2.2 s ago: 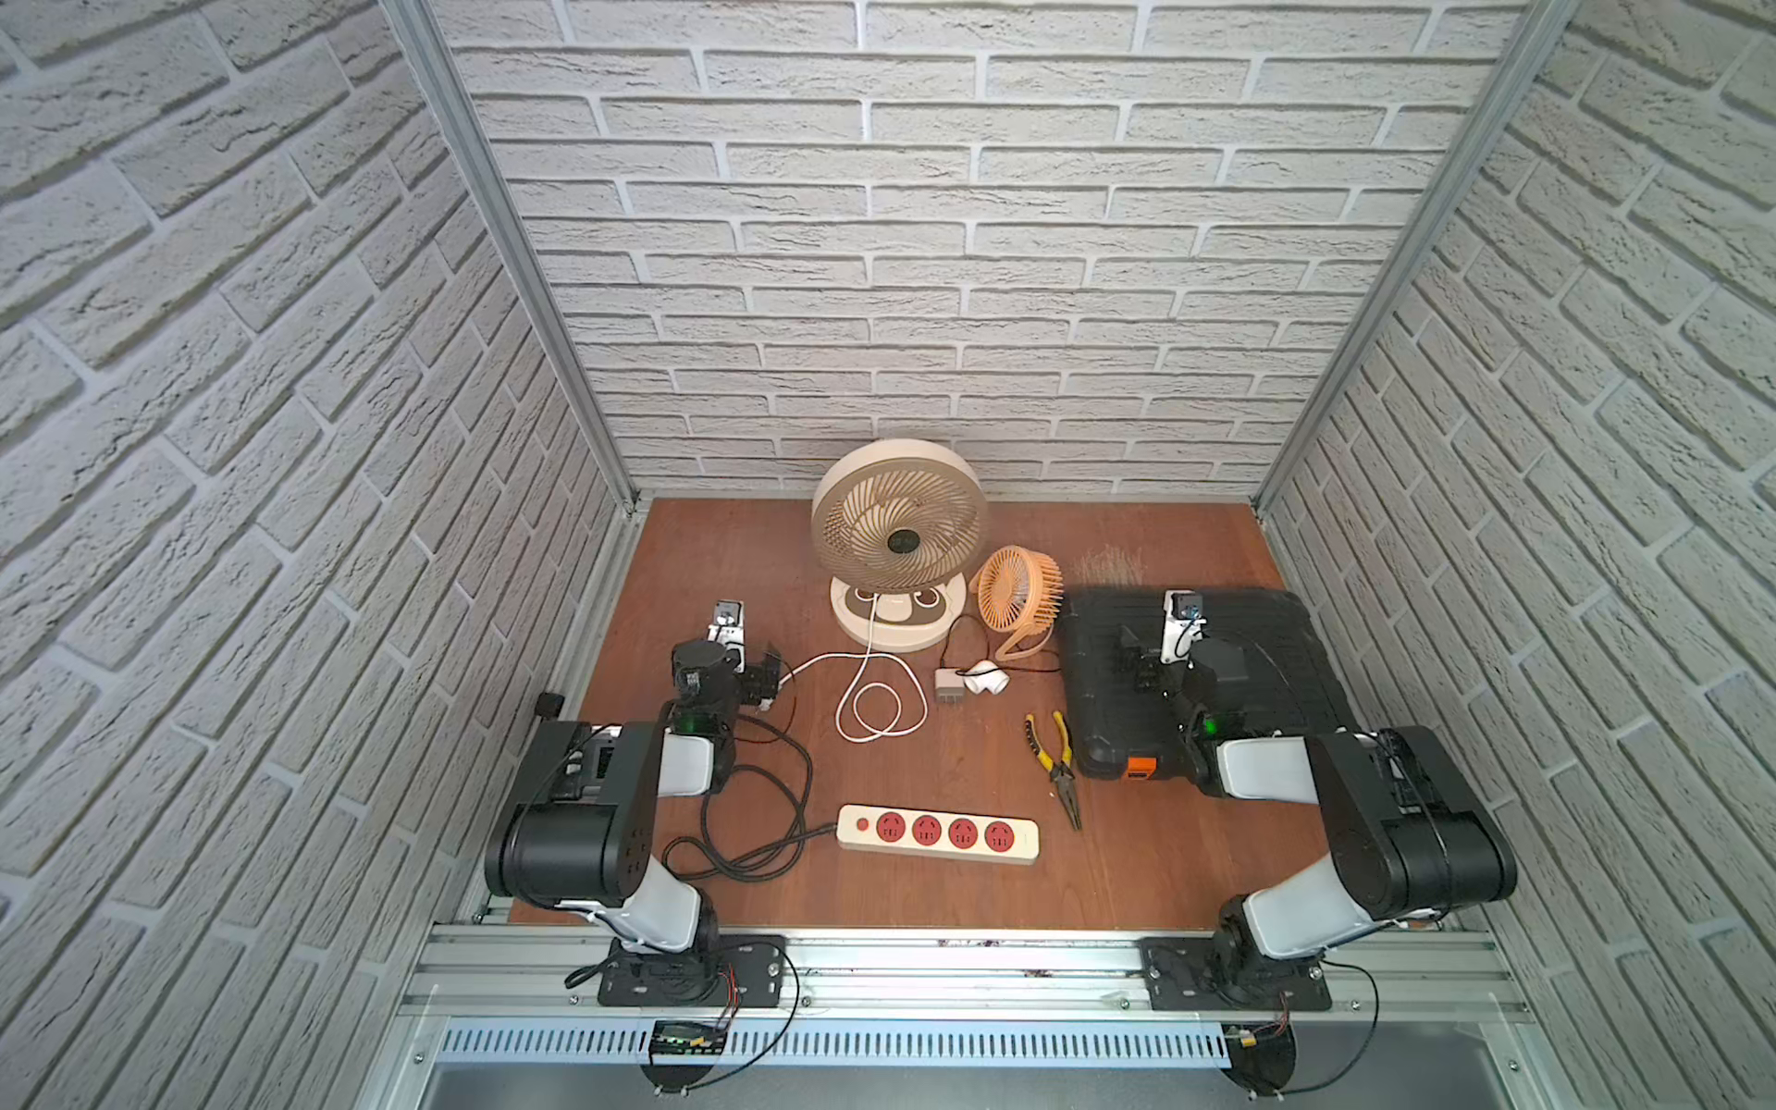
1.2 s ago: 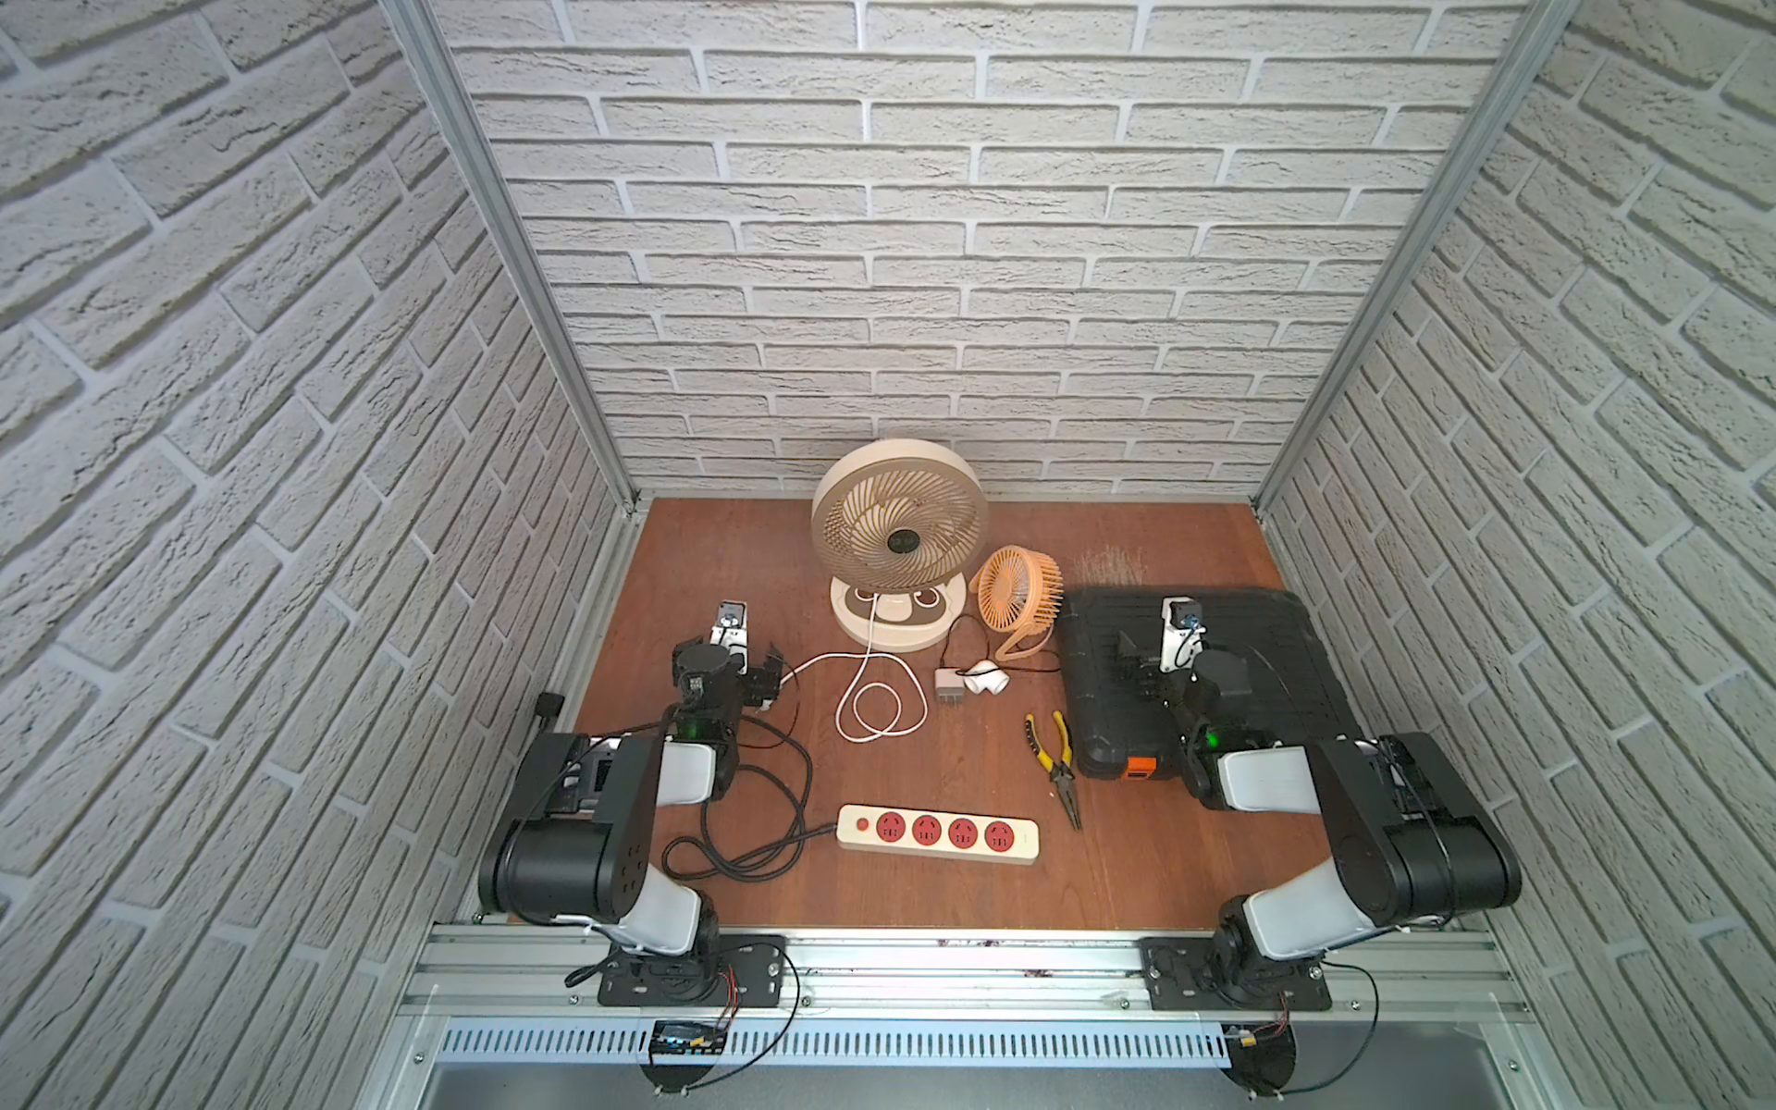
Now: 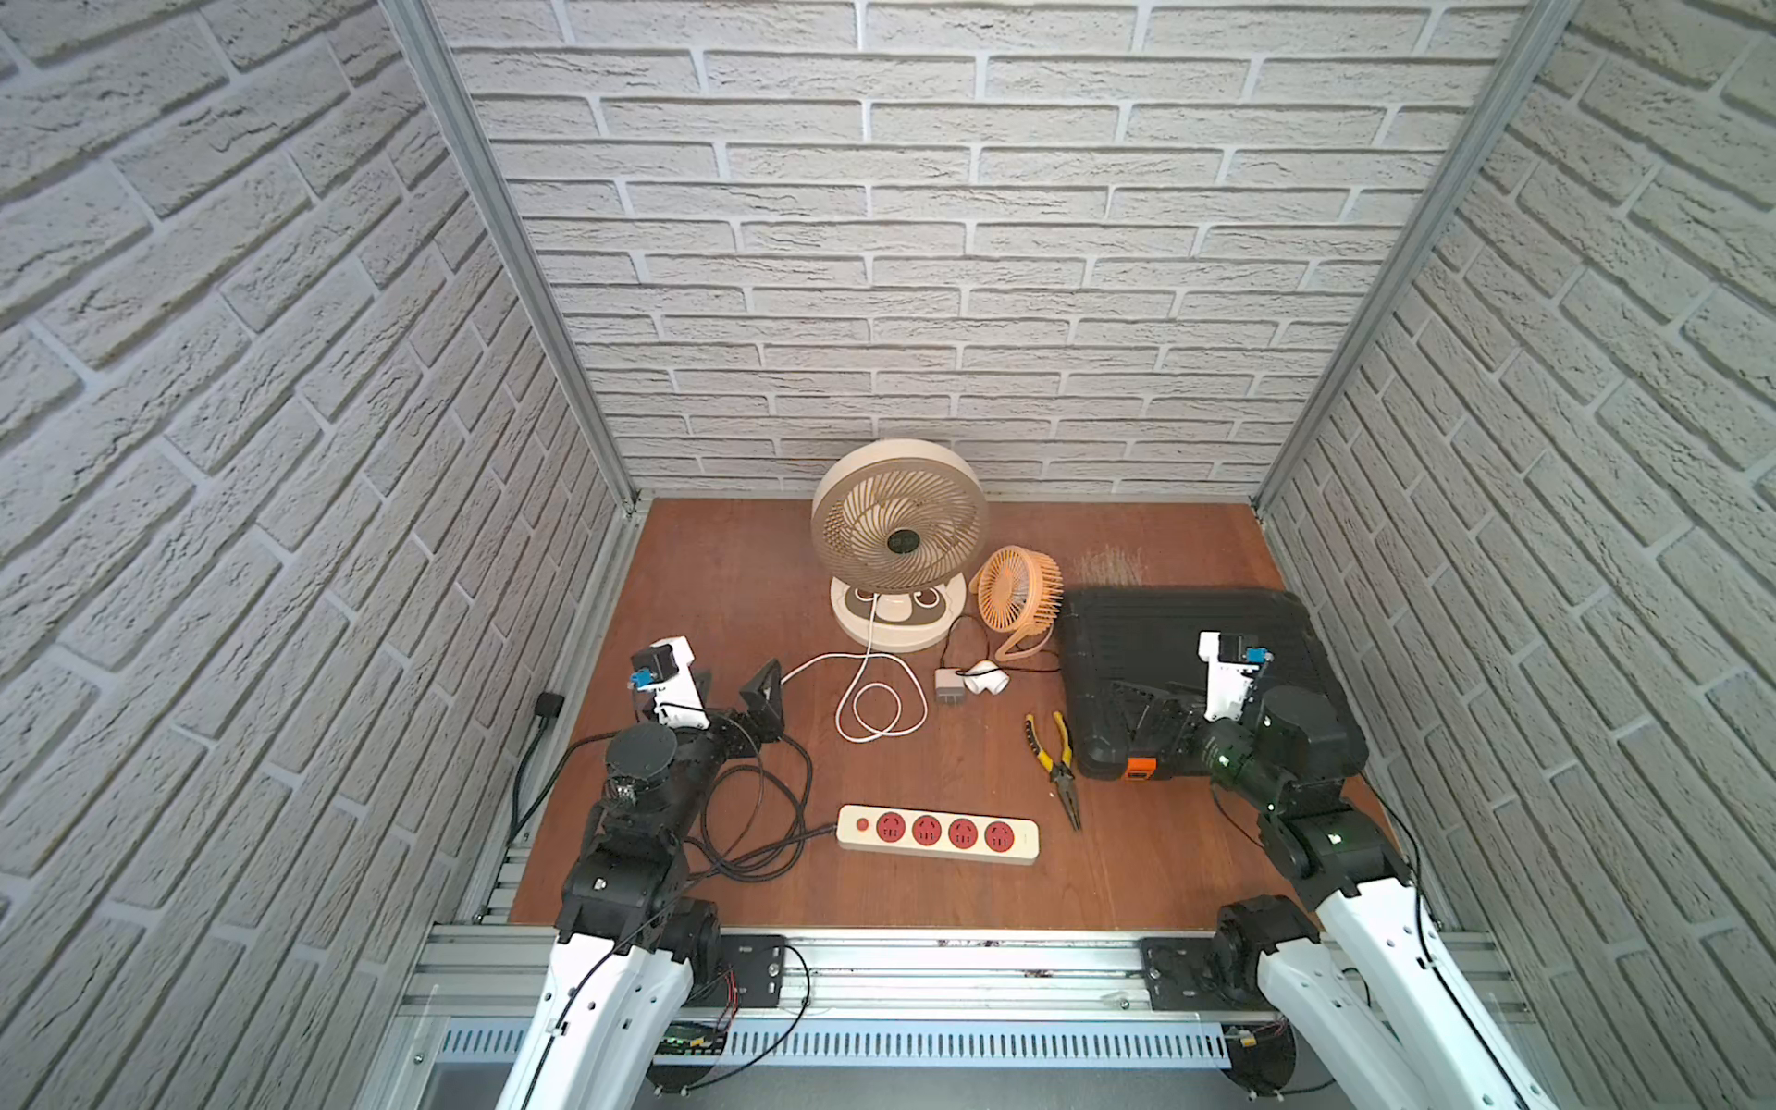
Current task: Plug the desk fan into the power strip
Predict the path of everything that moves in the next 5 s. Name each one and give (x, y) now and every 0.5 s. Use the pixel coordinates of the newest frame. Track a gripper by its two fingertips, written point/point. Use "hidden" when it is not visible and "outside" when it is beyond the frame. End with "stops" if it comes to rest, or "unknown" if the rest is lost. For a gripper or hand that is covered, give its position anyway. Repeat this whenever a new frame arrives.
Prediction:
white fan plug: (766, 697) (766, 697) (766, 697) (766, 699) (768, 704) (785, 714) (800, 713) (807, 696) (835, 692) (868, 691) (886, 695)
left gripper: (699, 674)/(774, 663) (764, 684)/(805, 673) (783, 675)/(814, 669) (765, 687)/(796, 684) (758, 694)/(784, 692) (782, 699)/(798, 699) (794, 697)/(808, 697) (802, 685)/(815, 683) (831, 685)/(839, 674) (864, 684)/(871, 670) (883, 683)/(888, 669)
right gripper: (1118, 688)/(1165, 702) (1061, 706)/(1094, 730) (1034, 719)/(1059, 748) (1032, 719)/(1057, 749) (1032, 719)/(1057, 749) (1032, 719)/(1057, 749) (1032, 719)/(1057, 750) (1022, 722)/(1052, 753) (996, 718)/(1036, 753) (938, 691)/(959, 724) (898, 688)/(901, 714)

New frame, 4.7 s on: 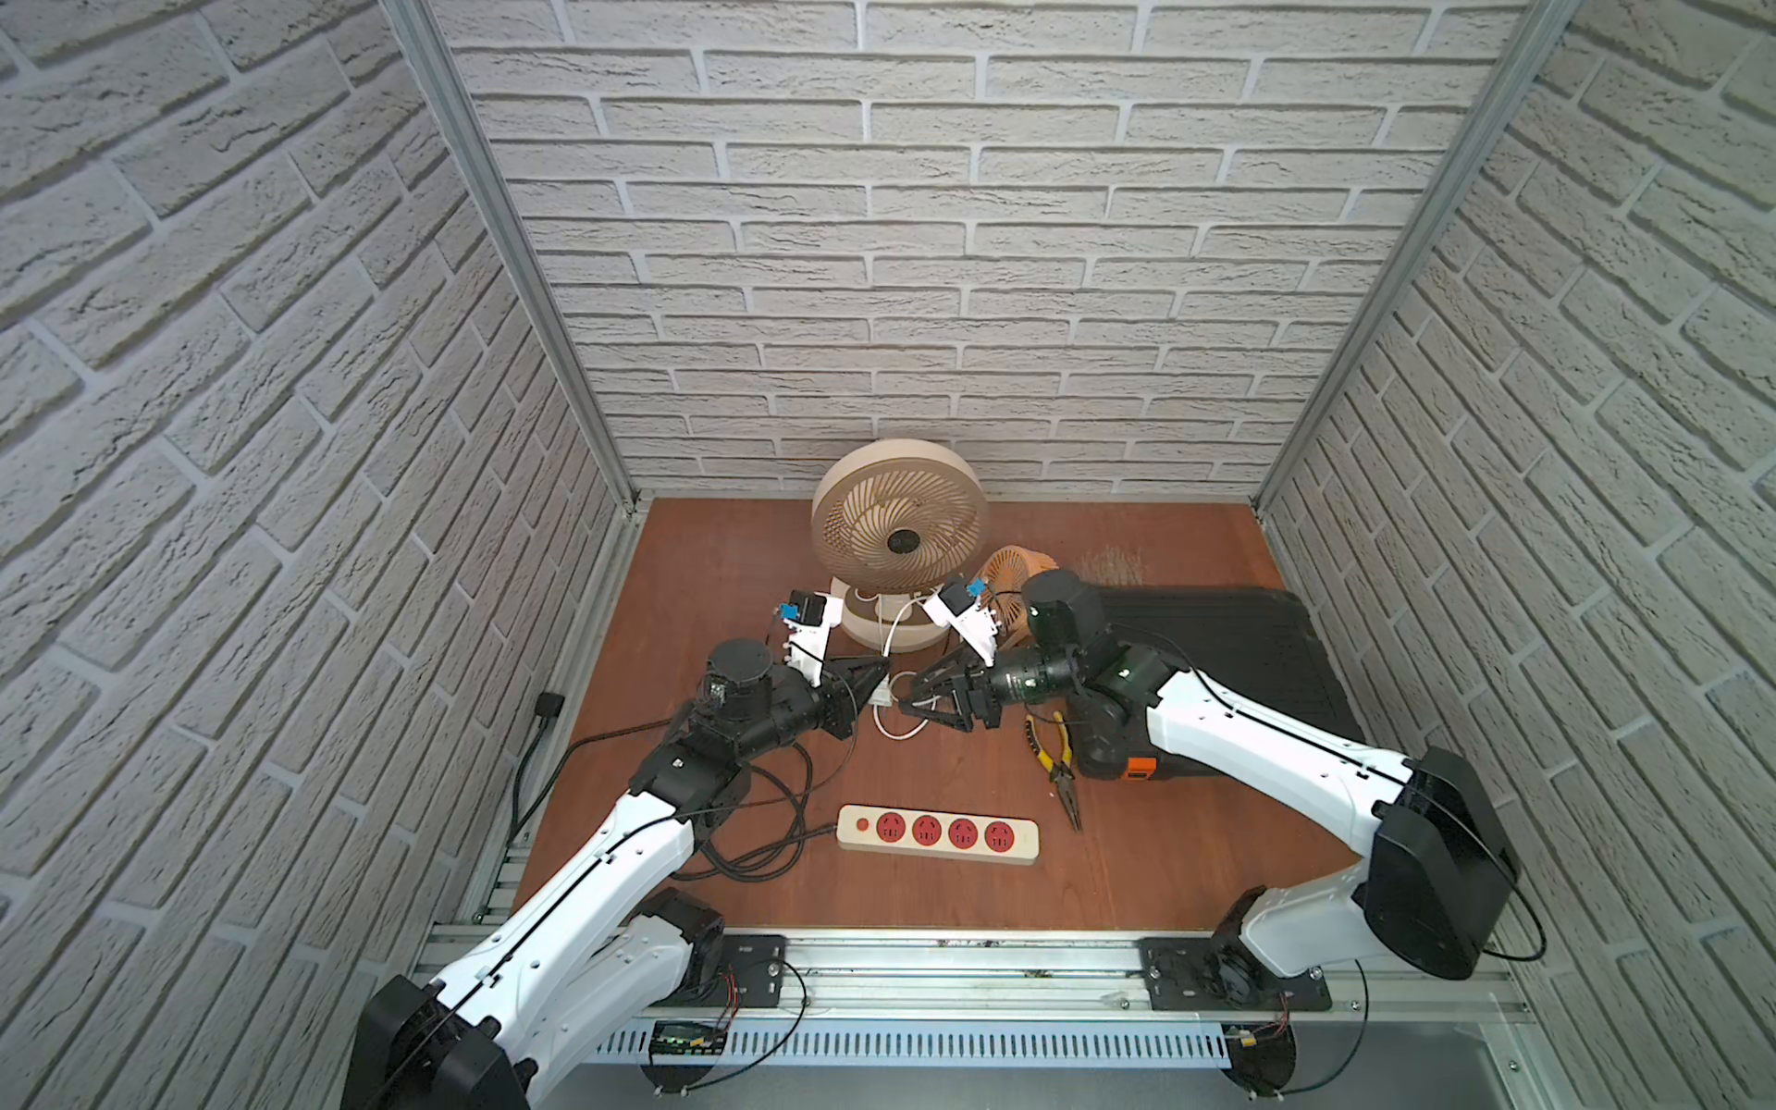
white fan plug: (882, 694) (889, 696) (889, 693) (890, 691) (900, 687) (903, 684) (902, 680) (902, 680) (909, 680) (916, 680) (923, 705)
left gripper: (880, 683)/(885, 669) (886, 683)/(891, 669) (888, 681)/(895, 669) (888, 680)/(896, 669) (890, 688)/(895, 672) (886, 713)/(886, 688) (892, 708)/(892, 691) (897, 703)/(897, 691) (904, 702)/(904, 691) (911, 702)/(909, 687) (869, 731)/(877, 698)

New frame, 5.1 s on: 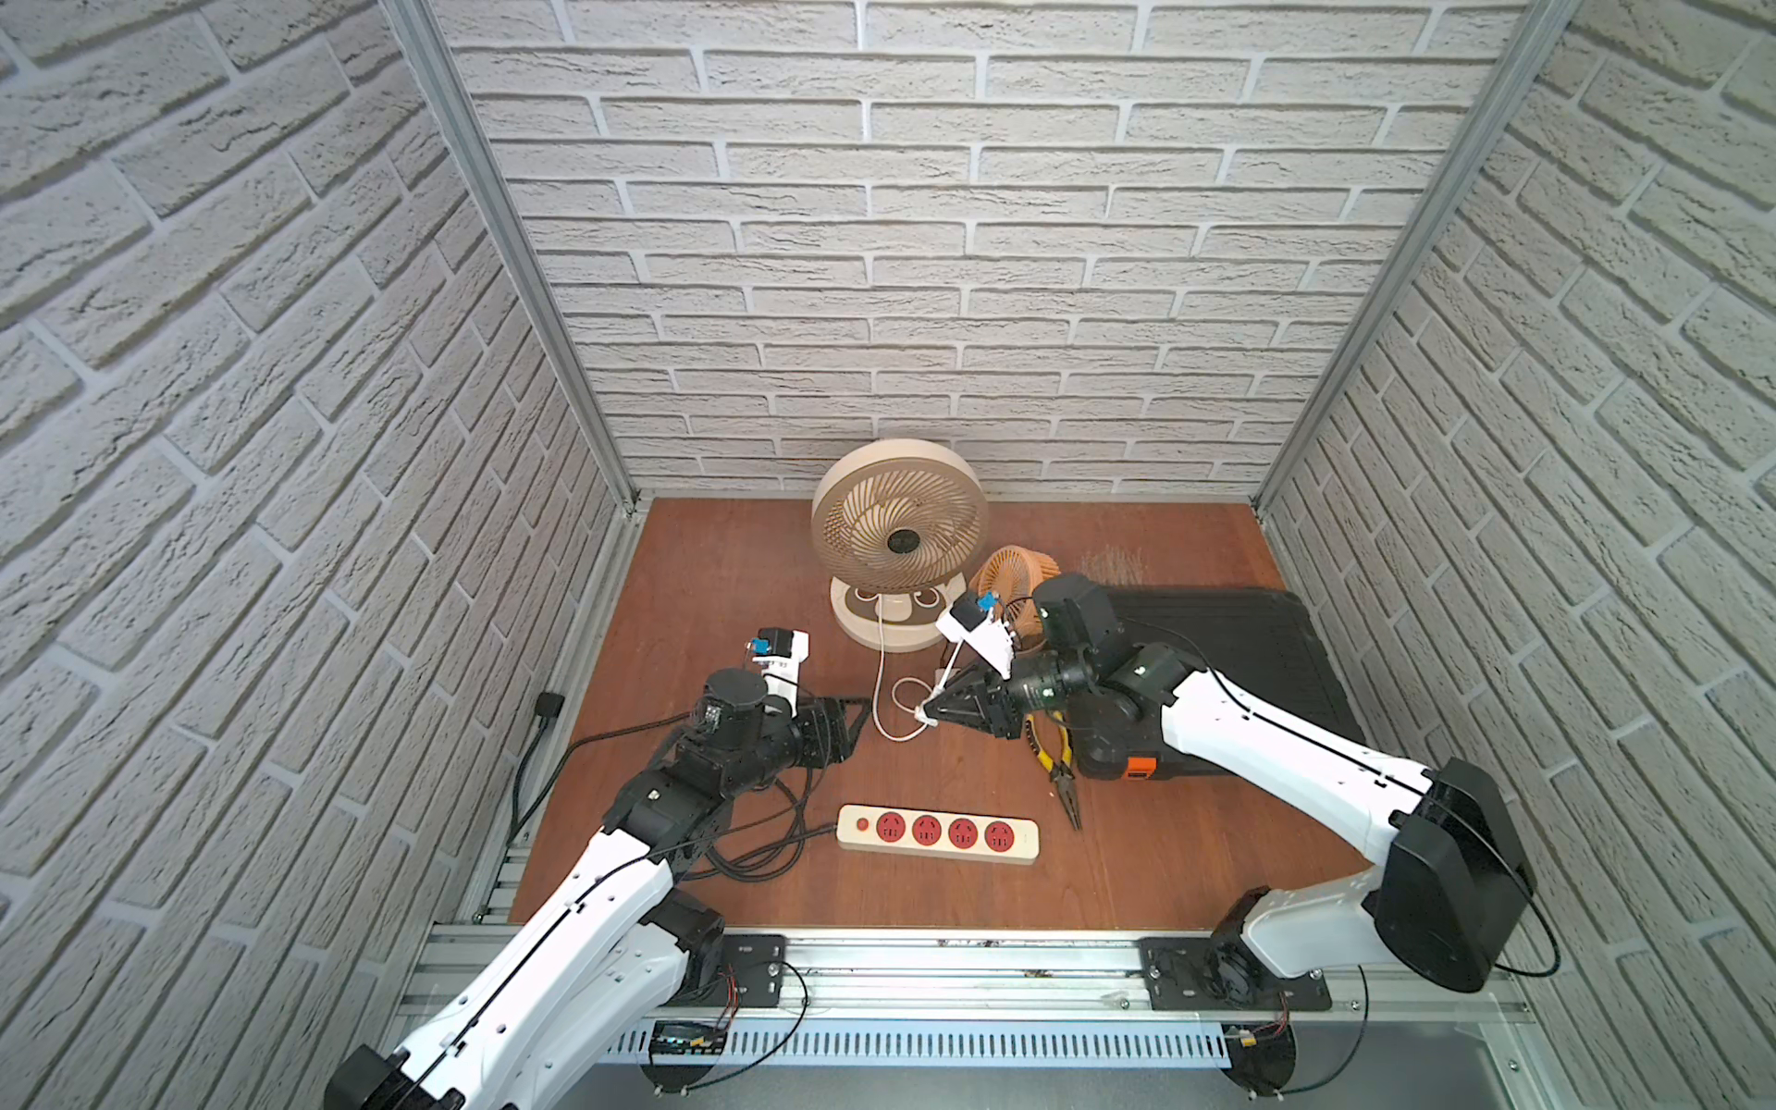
white fan plug: (924, 713) (915, 766) (897, 803) (890, 811) (889, 812) (888, 815) stops
left gripper: (855, 741)/(866, 702) (827, 792)/(833, 760) (810, 820)/(815, 795) (805, 827)/(810, 805) (805, 827)/(810, 805) (805, 827)/(810, 805) (812, 825)/(817, 800) stops
right gripper: (927, 702)/(930, 719) (915, 758)/(918, 774) (895, 798)/(900, 817) (888, 808)/(893, 827) (886, 810)/(891, 829) (885, 813)/(891, 832) (888, 815)/(893, 835) (888, 816)/(894, 838) (888, 816)/(894, 838) (888, 816)/(894, 838) (908, 827)/(918, 861)

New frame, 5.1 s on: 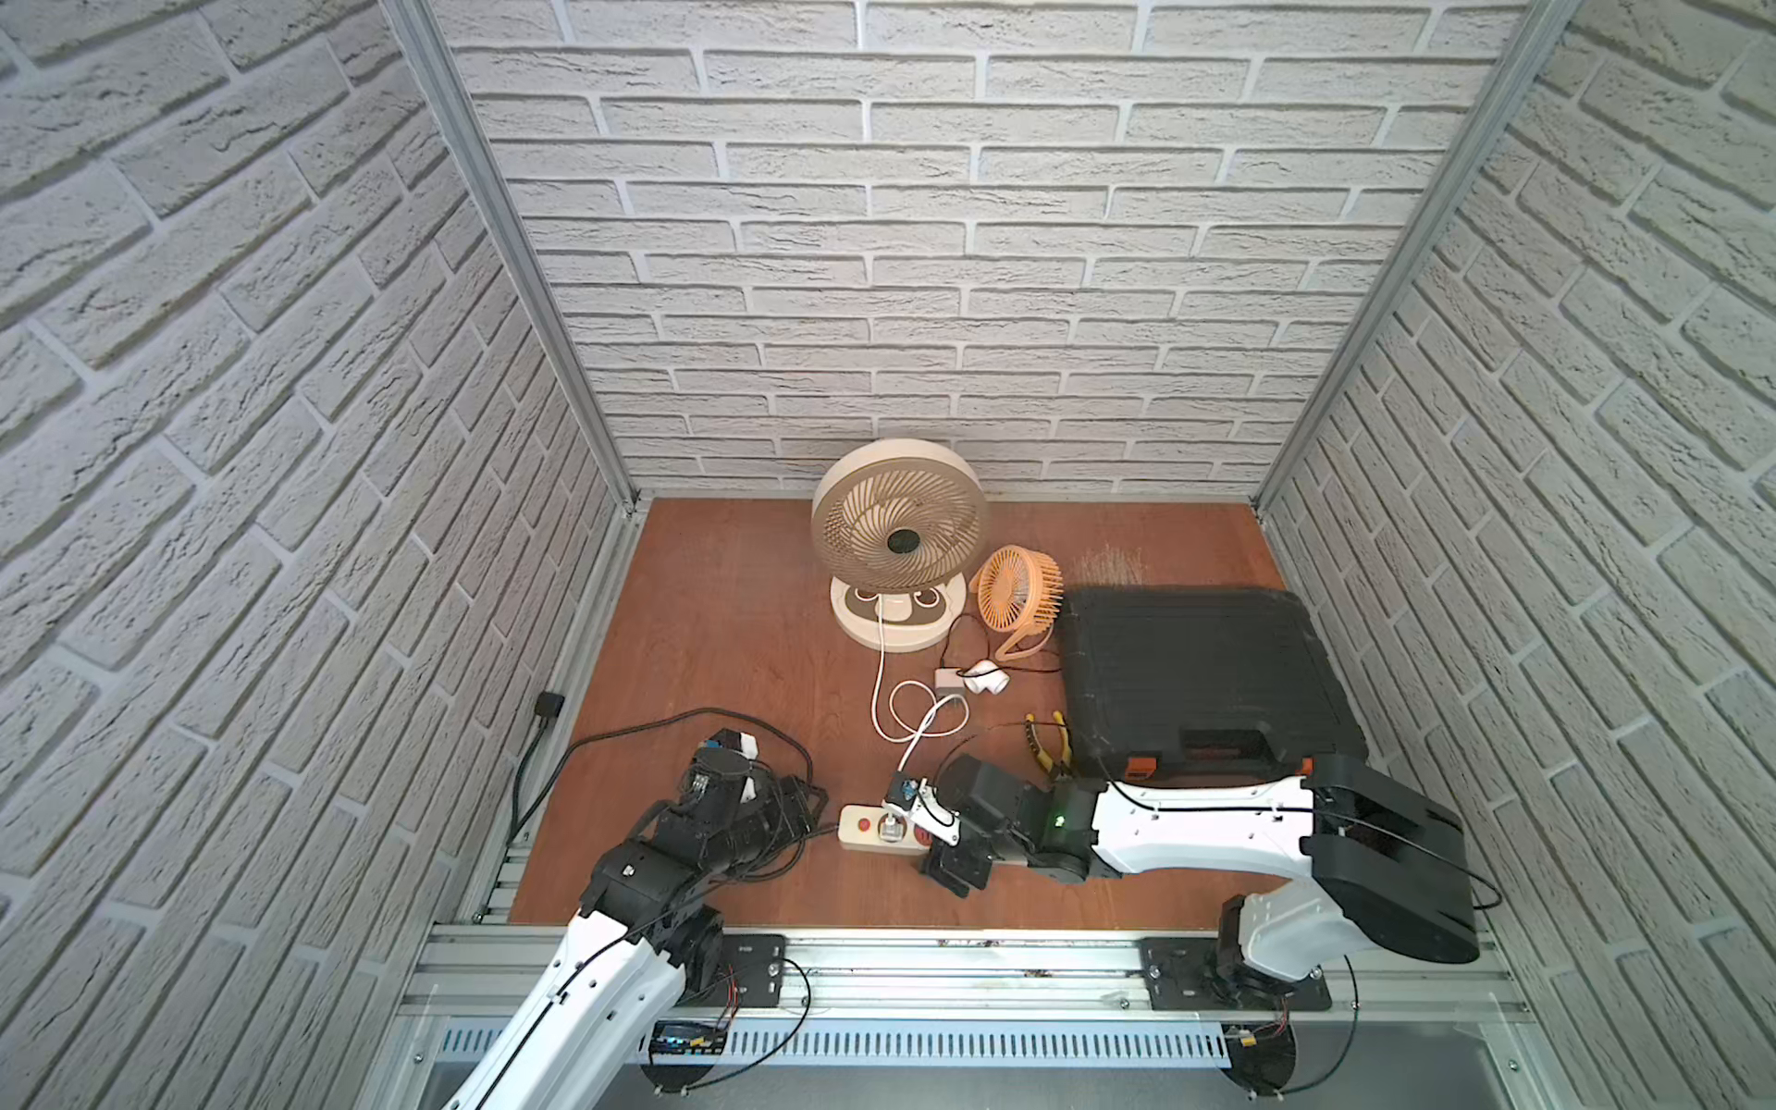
white fan plug: (891, 827) (891, 827) (882, 805) (807, 791) (776, 791) stops
cream power strip with red sockets: (938, 832) (938, 832) (924, 827) (852, 804) (824, 802) stops
left gripper: (819, 824)/(824, 796) (819, 824)/(824, 796) (791, 799)/(788, 774) (754, 783)/(746, 752) (737, 771)/(726, 734) (747, 749)/(736, 710) (751, 747)/(740, 708) (747, 746)/(738, 708) (744, 757)/(734, 719) (746, 774)/(729, 741) (742, 769)/(725, 736)
right gripper: (913, 830)/(924, 866) (943, 844)/(955, 880) (930, 827)/(941, 857) (862, 803)/(872, 835) (862, 786)/(872, 821) (905, 750)/(919, 783) (834, 683)/(852, 712) (834, 689)/(863, 719) (875, 698)/(909, 734) (918, 682)/(934, 718) (911, 675)/(924, 702)

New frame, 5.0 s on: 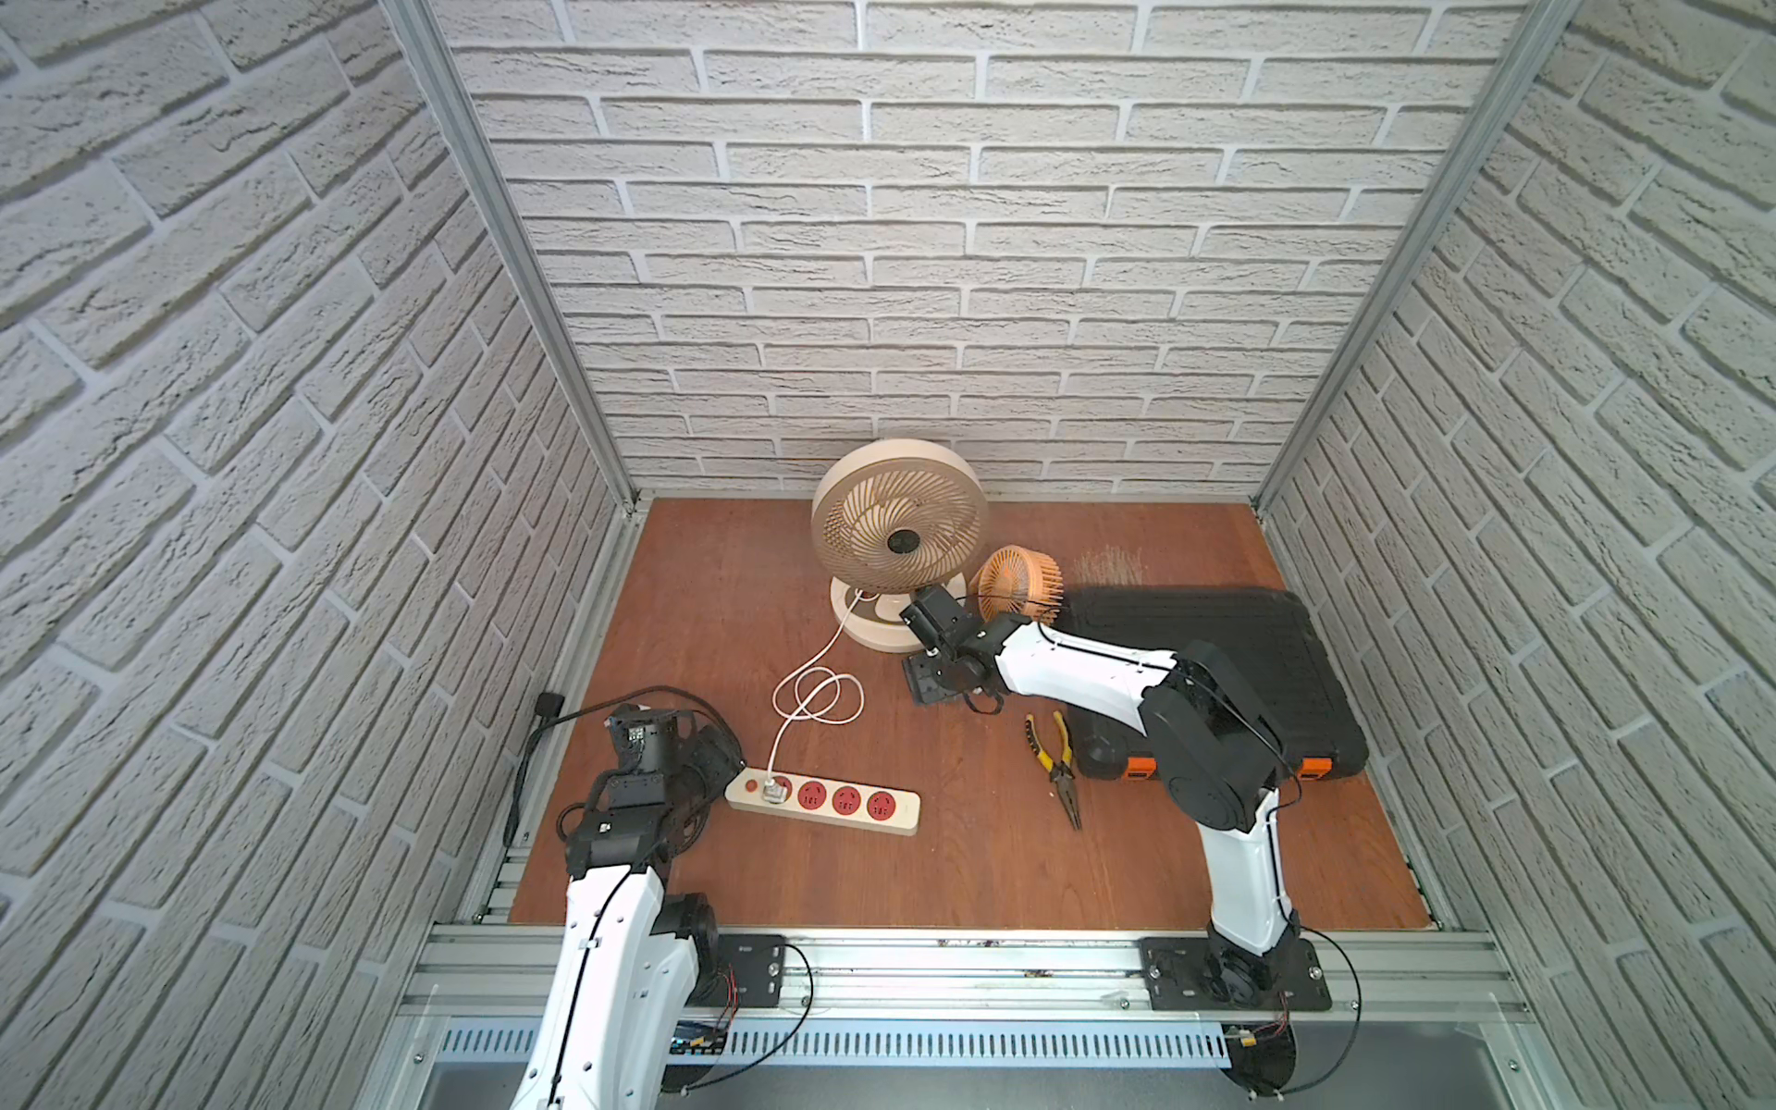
pink power adapter: hidden hidden hidden hidden (905, 666) (882, 671) (877, 666) (869, 666) (869, 666) (881, 662) (911, 655)
left gripper: (741, 769)/(724, 735) (752, 774)/(738, 741) (755, 773)/(745, 738) (770, 766)/(766, 729) (831, 769)/(847, 722) (880, 734)/(887, 692) (885, 707)/(878, 675) (878, 684)/(861, 667) (877, 678)/(860, 666) (891, 677)/(876, 665) (920, 677)/(902, 661)
right gripper: (910, 674)/(924, 702) (916, 677)/(930, 702) (922, 679)/(936, 704) (920, 670)/(934, 697) (898, 645)/(912, 673) (872, 649)/(888, 677) (874, 644)/(891, 674) (864, 646)/(883, 677) (863, 647)/(882, 677) (891, 650)/(915, 690) (936, 660)/(957, 695)

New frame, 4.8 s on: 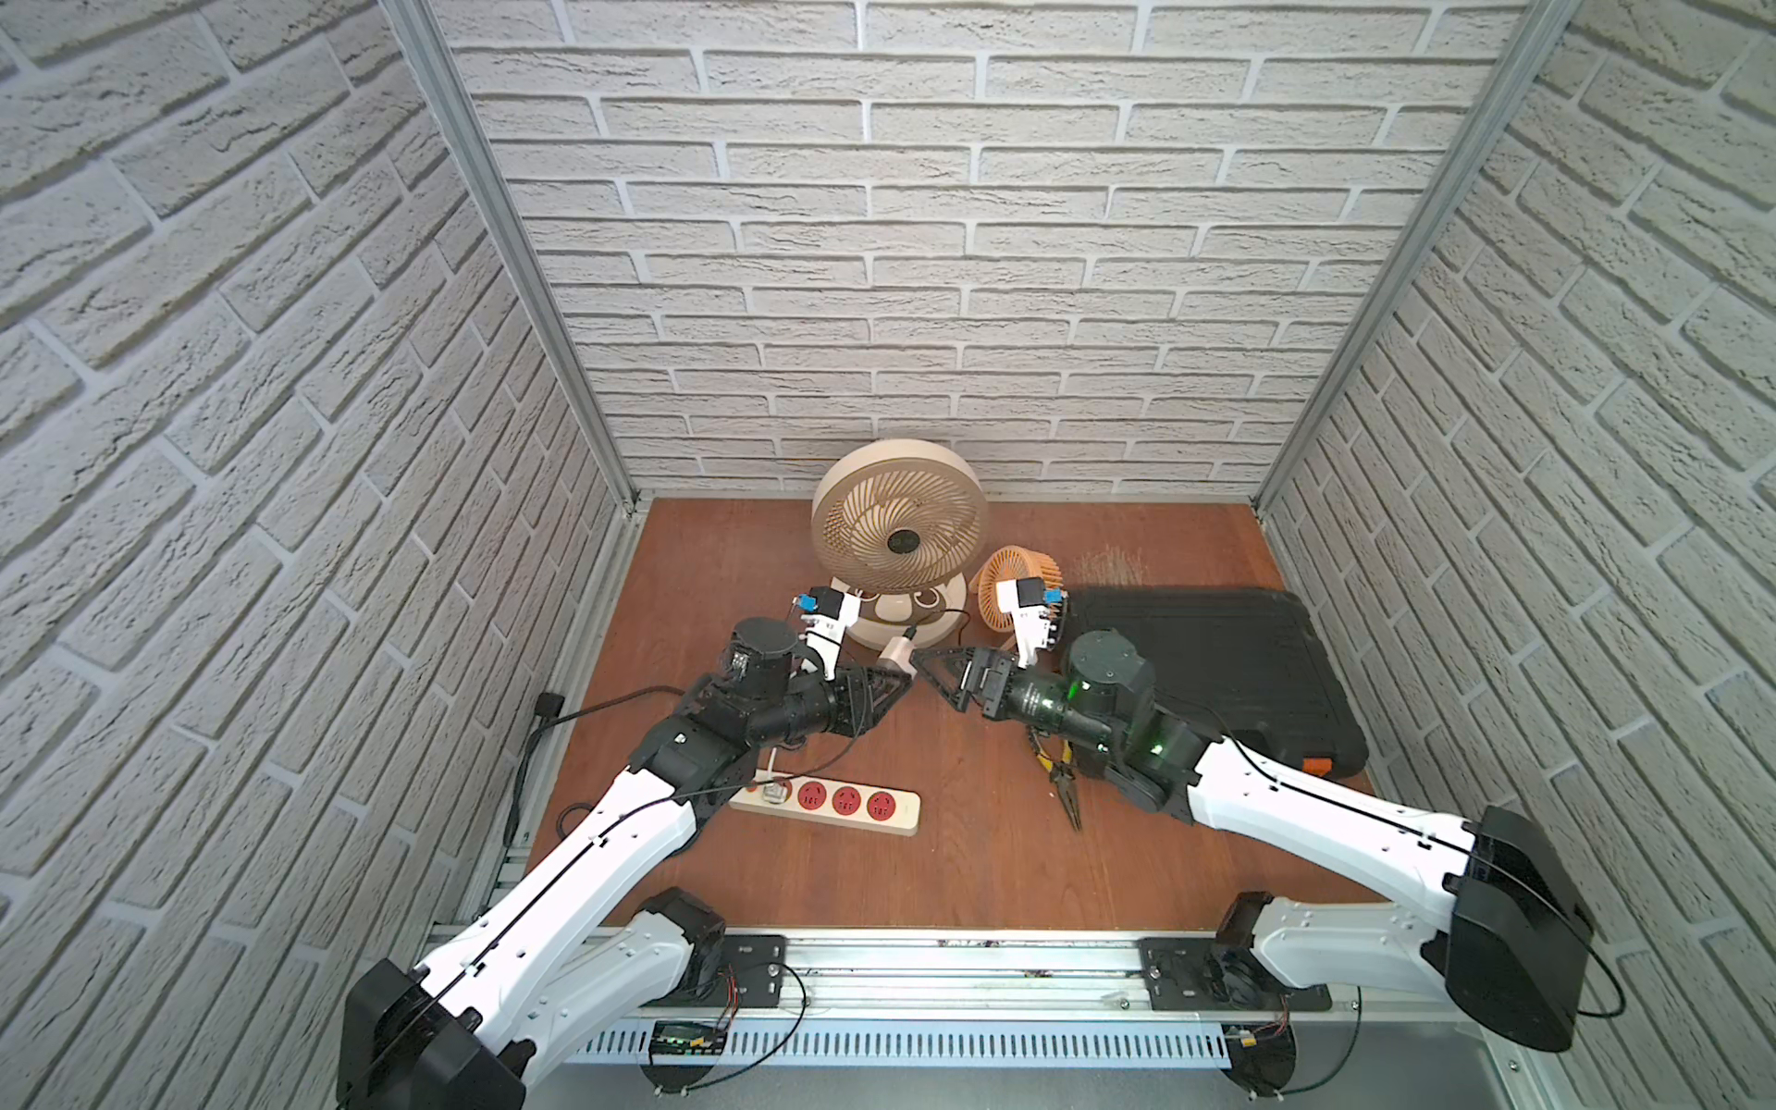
pink power adapter: (896, 655) (932, 655) (932, 660) (936, 666) (940, 677) (938, 705) (920, 749) (894, 783) (861, 799) (848, 798) (846, 796)
left gripper: (907, 677)/(891, 663) (938, 677)/(919, 658) (941, 682)/(919, 663) (934, 686)/(917, 667) (893, 699)/(890, 672) (814, 724)/(823, 687) (760, 748)/(755, 716) (744, 753)/(733, 725) (740, 743)/(729, 718) (727, 730)/(716, 703) (729, 726)/(717, 698)
right gripper: (921, 655)/(946, 697) (957, 669)/(974, 694) (942, 658)/(953, 683) (941, 659)/(953, 684) (944, 669)/(956, 693) (943, 697)/(948, 720) (926, 740)/(921, 765) (900, 774)/(891, 797) (863, 791)/(854, 815) (846, 787)/(840, 810) (844, 785)/(838, 808)

